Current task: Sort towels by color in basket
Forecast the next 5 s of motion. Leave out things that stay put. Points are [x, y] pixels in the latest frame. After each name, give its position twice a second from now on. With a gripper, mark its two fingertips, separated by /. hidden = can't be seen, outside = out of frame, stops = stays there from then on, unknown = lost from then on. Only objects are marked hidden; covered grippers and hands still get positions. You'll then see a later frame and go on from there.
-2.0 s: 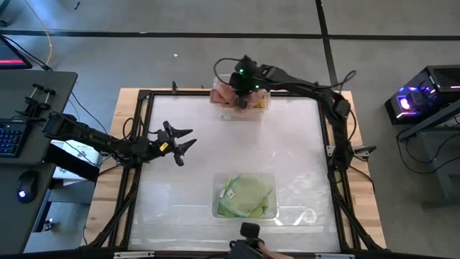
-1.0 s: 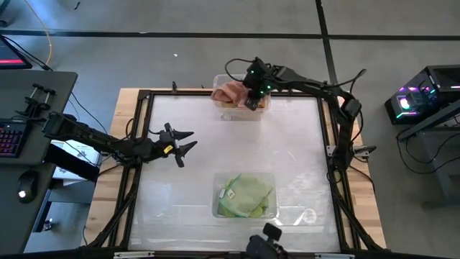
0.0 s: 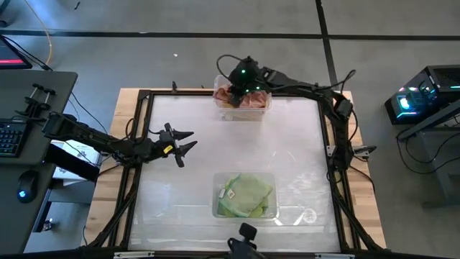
robot's right gripper: [228, 90]/[229, 88] [229, 99]/[230, 98] [241, 84]/[241, 84] [252, 92]/[252, 92] [232, 88]/[232, 88] [225, 97]/[225, 97] [235, 85]/[235, 85] [257, 91]/[257, 91] [250, 88]/[250, 88] [267, 121]/[267, 121] [288, 146]/[288, 146]

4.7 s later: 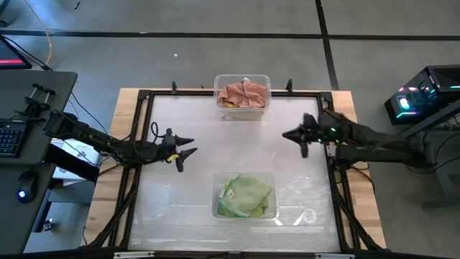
robot's left gripper: [194, 141]/[197, 148] [195, 138]/[197, 146] [191, 132]/[194, 140] [179, 136]/[180, 145] [182, 149]/[181, 154] stops
robot's right gripper: [281, 133]/[281, 133] [289, 157]/[289, 157] [288, 166]/[288, 166] [288, 165]/[288, 165] [288, 166]/[288, 166] [288, 166]/[288, 166] [287, 157]/[287, 157] [289, 142]/[289, 142] stops

